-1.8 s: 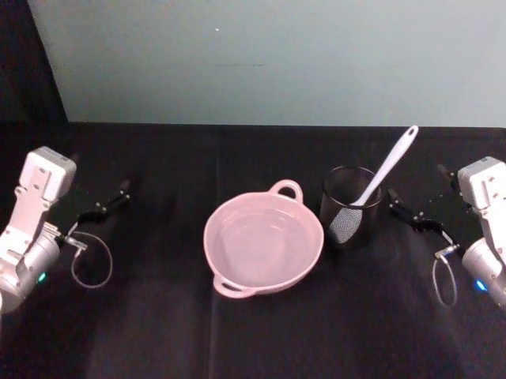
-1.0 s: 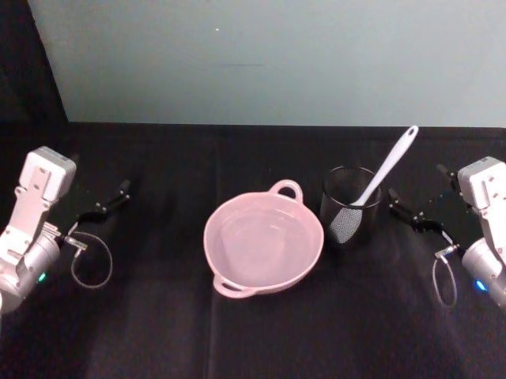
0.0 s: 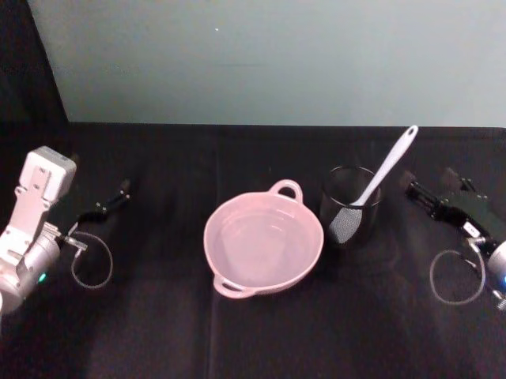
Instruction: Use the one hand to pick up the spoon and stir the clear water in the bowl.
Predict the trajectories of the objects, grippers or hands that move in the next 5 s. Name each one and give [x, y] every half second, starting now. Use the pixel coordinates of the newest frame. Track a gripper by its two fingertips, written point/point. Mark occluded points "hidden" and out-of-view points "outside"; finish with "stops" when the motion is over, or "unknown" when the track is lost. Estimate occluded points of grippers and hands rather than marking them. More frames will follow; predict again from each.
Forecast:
white spatula-like spoon: [373, 186] [373, 186] [373, 186] [373, 186] [373, 168] [374, 137] [374, 122] [375, 120] [337, 135] [290, 165] [255, 197]
robot's right gripper: [402, 177]/[441, 174] [384, 141]/[406, 155] [389, 132]/[406, 145] [393, 133]/[400, 138] [400, 124]/[404, 126] [382, 83]/[388, 81] [374, 65]/[380, 62] [374, 65]/[380, 62] [342, 71]/[348, 68] [265, 156]/[270, 151] [240, 173]/[244, 169]

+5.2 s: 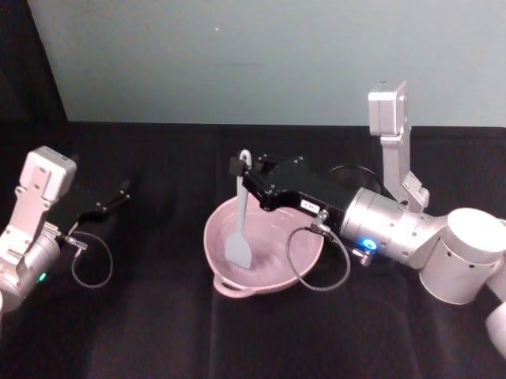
white spatula-like spoon: [241, 210] [255, 207] [268, 204] [279, 200] [280, 190] [281, 181] [288, 184] [264, 204] [243, 203] [265, 183] [287, 183]
robot's right gripper: [232, 165]/[236, 161] [252, 139]/[256, 136] [292, 135]/[297, 131] [262, 162]/[267, 157] [227, 162]/[231, 158] [259, 134]/[264, 130] [290, 136]/[295, 133] [255, 168]/[260, 164] [226, 162]/[231, 157] [266, 132]/[271, 129] [290, 135]/[295, 132]

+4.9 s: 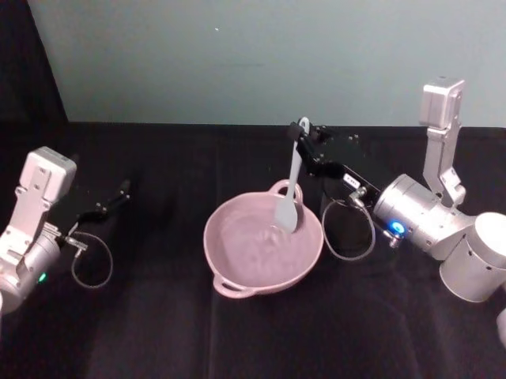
white spatula-like spoon: [293, 177] [264, 208] [248, 195] [275, 175] [293, 182] [262, 205] [268, 196] [285, 178] [282, 194] [251, 206] [252, 187]
robot's right gripper: [291, 130]/[297, 127] [257, 161]/[262, 157] [227, 154]/[232, 150] [274, 124]/[279, 121] [293, 133]/[298, 130] [254, 162]/[259, 157] [234, 143]/[240, 139] [284, 123]/[289, 120] [286, 144]/[291, 141] [240, 165]/[245, 160] [247, 141]/[253, 137]

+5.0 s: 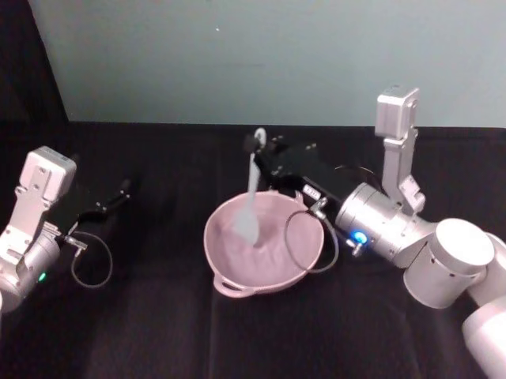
white spatula-like spoon: [252, 187] [297, 175] [261, 201] [239, 209] [258, 189] [293, 167] [308, 141] [322, 115] [343, 99] [353, 120] [357, 154]
robot's right gripper: [247, 141]/[253, 137] [297, 127]/[302, 124] [270, 155]/[276, 151] [223, 164]/[228, 160] [247, 144]/[253, 140] [293, 130]/[299, 127] [294, 134]/[300, 130] [310, 75]/[316, 70] [344, 34]/[350, 30] [349, 69]/[355, 66] [356, 102]/[362, 99]

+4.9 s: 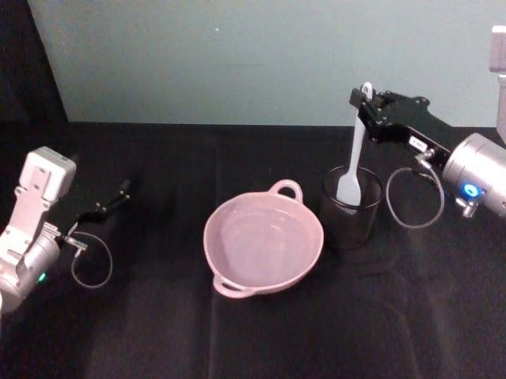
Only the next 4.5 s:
white spatula-like spoon: [357, 150] [358, 170] [357, 177] [368, 184] [371, 185] stops
robot's right gripper: [353, 96]/[359, 93] [362, 115]/[367, 113] [368, 123]/[373, 123] [387, 135]/[394, 136] [398, 141]/[421, 143] [409, 184]/[449, 172] [409, 188]/[454, 172] [406, 180]/[452, 165] [403, 186]/[448, 172] [403, 186]/[448, 171]

